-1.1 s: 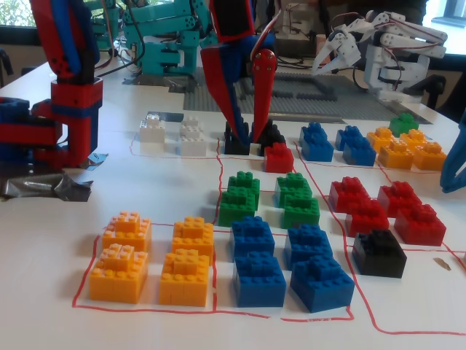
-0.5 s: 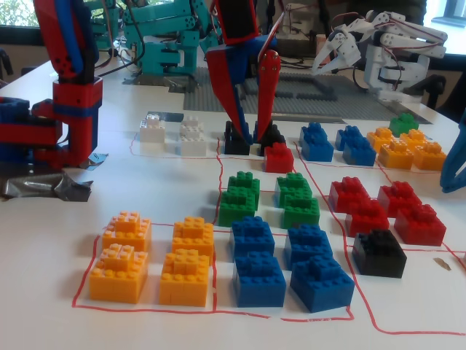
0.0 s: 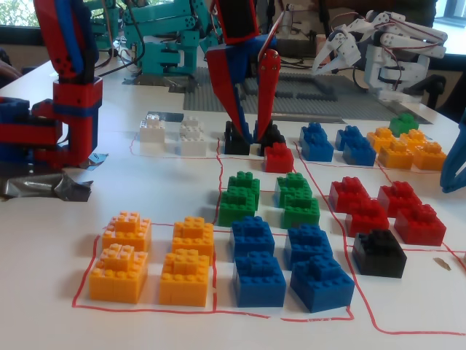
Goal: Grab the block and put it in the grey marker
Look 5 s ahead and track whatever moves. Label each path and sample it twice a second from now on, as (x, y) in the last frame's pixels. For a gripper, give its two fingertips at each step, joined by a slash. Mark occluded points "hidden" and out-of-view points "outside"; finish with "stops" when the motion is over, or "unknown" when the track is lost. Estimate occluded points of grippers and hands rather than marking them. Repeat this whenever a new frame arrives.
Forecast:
red toy block: (278, 158) (278, 158) (278, 158) (278, 158) (278, 158) (277, 145) (251, 85) (188, 46) (155, 69) (157, 90) (162, 101)
left red and blue gripper: (250, 143)/(258, 141) (248, 142)/(272, 140) (246, 140)/(286, 139) (256, 154)/(298, 155) (261, 161)/(298, 162) (261, 150)/(293, 149) (241, 90)/(262, 87) (190, 49)/(186, 52) (156, 71)/(157, 74) (157, 93)/(158, 96) (162, 101)/(162, 106)

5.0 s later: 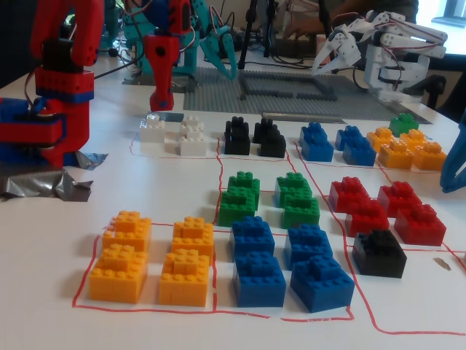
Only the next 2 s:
red toy block: (162, 101) (165, 112) stops
left red and blue gripper: (162, 101)/(162, 106) (167, 80)/(165, 82) (201, 60)/(198, 60) (245, 68)/(246, 66) (259, 92)/(264, 88)

